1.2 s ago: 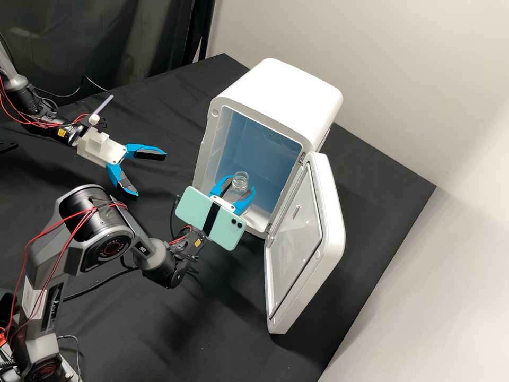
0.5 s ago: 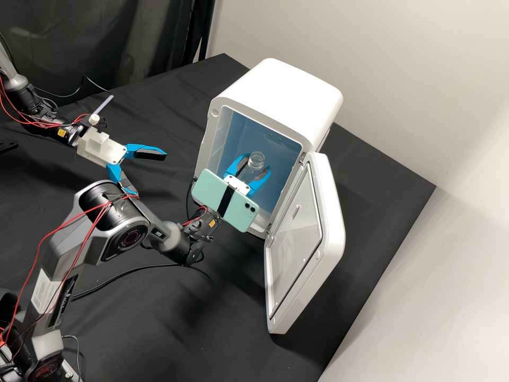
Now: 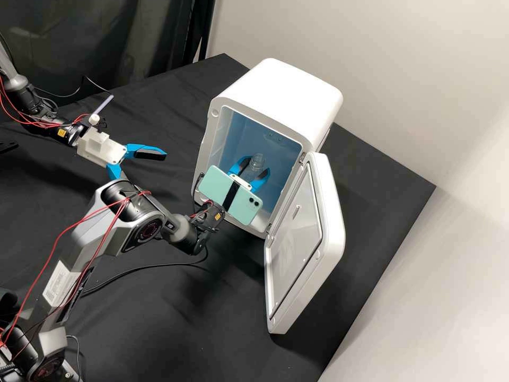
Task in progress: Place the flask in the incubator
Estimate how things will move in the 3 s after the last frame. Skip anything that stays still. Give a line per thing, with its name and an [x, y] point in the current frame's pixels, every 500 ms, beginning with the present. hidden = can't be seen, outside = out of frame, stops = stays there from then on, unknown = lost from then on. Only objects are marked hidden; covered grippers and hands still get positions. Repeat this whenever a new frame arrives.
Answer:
clear glass flask: [252, 174] [258, 182] [263, 187] [264, 185] stops
robot's right gripper: [259, 182] [265, 191] [270, 196] [269, 196] [268, 201] [265, 202] [262, 204]

